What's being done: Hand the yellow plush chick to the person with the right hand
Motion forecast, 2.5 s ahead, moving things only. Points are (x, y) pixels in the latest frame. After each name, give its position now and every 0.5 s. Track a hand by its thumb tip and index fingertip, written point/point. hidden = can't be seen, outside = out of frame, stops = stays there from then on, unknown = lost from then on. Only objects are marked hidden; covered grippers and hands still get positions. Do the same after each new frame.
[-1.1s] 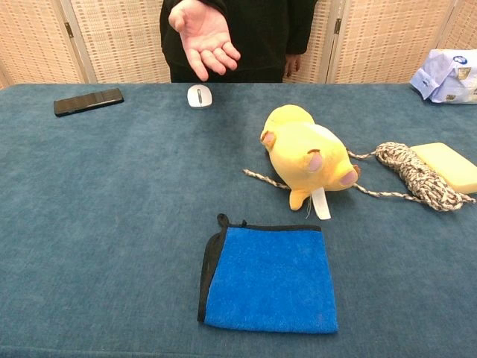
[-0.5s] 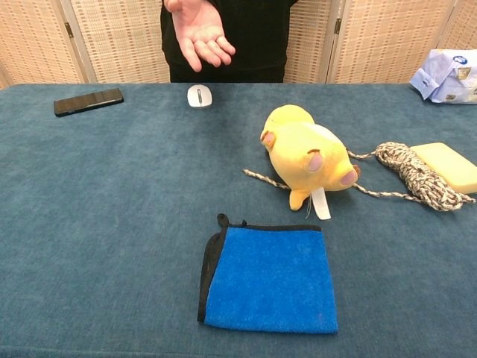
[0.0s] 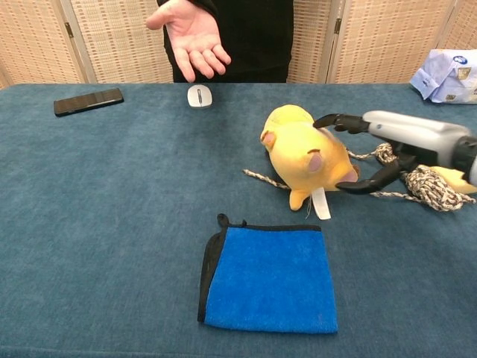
yellow plush chick: (307, 154) (305, 126) (294, 73) (252, 26) (231, 29) (229, 28)
right robot hand: (336, 185)/(314, 125) (309, 144)/(297, 90) (290, 70)/(289, 35) (255, 12)/(265, 0) (274, 19)/(304, 1) outside
human hand on the left: (148, 25)/(191, 81) (151, 25)/(196, 83) (159, 25)/(204, 85) (176, 20)/(223, 79) (181, 13)/(228, 67) (183, 10)/(232, 64)

